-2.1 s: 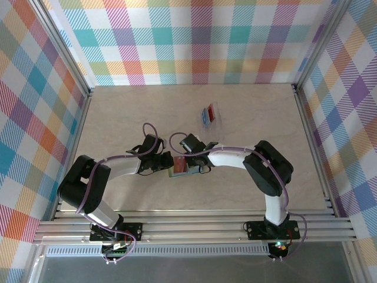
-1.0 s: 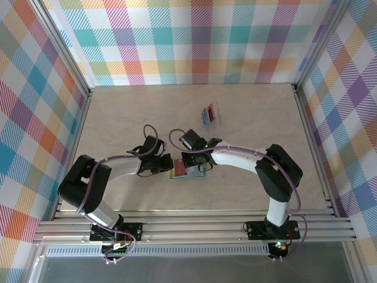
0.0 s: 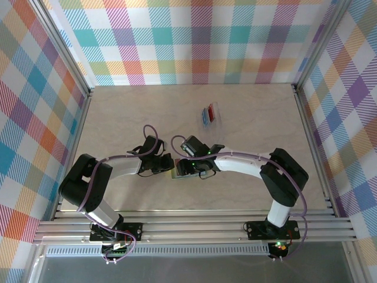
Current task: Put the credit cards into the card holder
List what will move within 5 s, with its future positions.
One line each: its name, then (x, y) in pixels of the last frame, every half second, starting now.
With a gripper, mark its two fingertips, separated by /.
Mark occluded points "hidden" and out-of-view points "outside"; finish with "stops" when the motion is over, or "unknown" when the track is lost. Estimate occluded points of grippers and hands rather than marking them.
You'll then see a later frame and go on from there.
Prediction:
robot's left gripper: (173, 166)/(173, 166) (173, 166)/(173, 166) (171, 168)/(171, 168) (167, 164)/(169, 163) (164, 162)/(167, 161) (161, 159)/(166, 158) stops
robot's right gripper: (181, 169)/(191, 167) (183, 170)/(192, 168) (175, 167)/(180, 166) (193, 128)/(204, 128) (203, 107)/(212, 106) (207, 109)/(216, 108) (205, 111)/(213, 111) (202, 113)/(210, 112) (203, 112)/(210, 112) (204, 110)/(210, 111) (201, 113)/(209, 113)

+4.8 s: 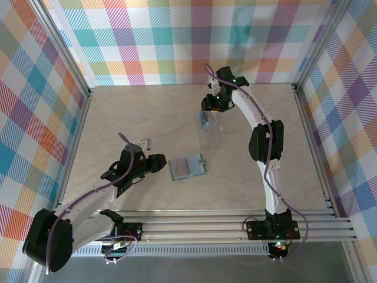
red credit card: (210, 111) (208, 113) (207, 113) (206, 113) (205, 113) (205, 113) (204, 112) (205, 111) (207, 107) (211, 106) (208, 120)
robot's left gripper: (160, 159)/(165, 158) (160, 159)/(165, 158) (160, 159)/(165, 158) (160, 159)/(165, 158) (160, 159)/(165, 158) (160, 159)/(165, 158) (160, 159)/(165, 158) (160, 160)/(165, 159) (160, 161)/(165, 160) (161, 162)/(166, 160) (167, 167)/(172, 165)
robot's right gripper: (203, 110)/(210, 111) (201, 115)/(208, 114) (200, 116)/(207, 115) (200, 114)/(206, 114) (200, 113)/(205, 114) (201, 113)/(204, 113) (202, 112)/(204, 113) (203, 111)/(205, 111) (207, 109)/(207, 109) (216, 99)/(216, 99) (205, 129)/(205, 129)

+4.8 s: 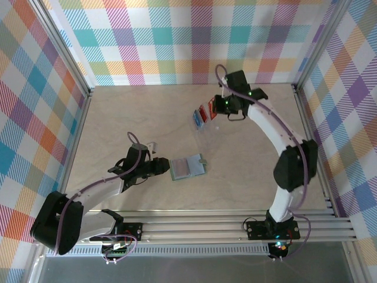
red credit card: (213, 108) (201, 138) (193, 158) (192, 161) (193, 162) (195, 164) (194, 167) stops
robot's left gripper: (164, 165)/(169, 164) (172, 166)/(175, 165) stops
robot's right gripper: (214, 108)/(214, 108) (201, 155)/(201, 155) (196, 158)/(196, 158) (195, 161)/(195, 161) (196, 161)/(197, 161) (197, 164)/(197, 164) (196, 165)/(196, 165) (196, 167)/(196, 167) (196, 166)/(196, 166) (194, 166)/(194, 166) (193, 166)/(193, 166)

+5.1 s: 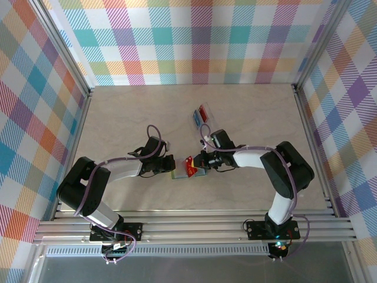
red credit card: (191, 166) (191, 165) (191, 164) (193, 165) (193, 165) (191, 165) (188, 165) (184, 165) (181, 166) stops
robot's right gripper: (193, 165)/(193, 165) (193, 162)/(193, 162) (194, 163)/(194, 163) (196, 165)/(196, 165) (195, 164)/(195, 165) (194, 164)/(194, 164) (191, 165)/(191, 165) (187, 165)/(187, 165) (182, 166)/(182, 166) (183, 167)/(190, 168) (195, 164)/(208, 163)

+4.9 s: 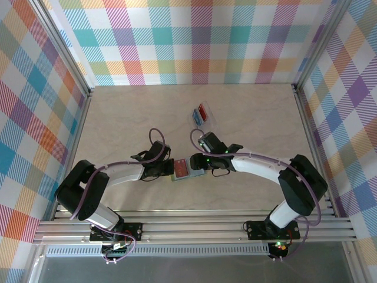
robot's left gripper: (172, 169)/(172, 169) (172, 169)/(172, 169) (172, 170)/(172, 170) (179, 172)/(179, 172) (185, 171)/(185, 171) (172, 168)/(175, 168) (159, 170)/(164, 170) (176, 160)/(181, 160) (182, 169)/(186, 169) (178, 173)/(181, 173) (177, 174)/(181, 173)
robot's right gripper: (193, 164)/(204, 163) (195, 165)/(207, 163) (203, 161)/(205, 160) (204, 158)/(204, 158) (189, 162)/(189, 162) (182, 168)/(182, 168) (172, 170)/(182, 168) (190, 161)/(197, 161) (196, 167)/(205, 168) (192, 170)/(201, 172) (186, 171)/(187, 171)

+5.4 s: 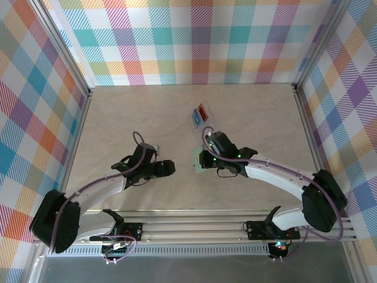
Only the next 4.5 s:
green card holder: (202, 159) (204, 170) (203, 172) (203, 172) (203, 172) (203, 172) (201, 172) stops
robot's left gripper: (160, 170)/(173, 168) (151, 171)/(166, 167) (161, 171)/(175, 168) (177, 168)/(191, 167) stops
robot's right gripper: (201, 159)/(202, 159) (199, 171)/(206, 168) (196, 160)/(207, 157) (209, 163)/(215, 161) (214, 161)/(214, 161) (208, 164)/(209, 164) (203, 166)/(203, 166) (203, 168)/(203, 168) (201, 167)/(201, 167) (200, 166)/(200, 166)

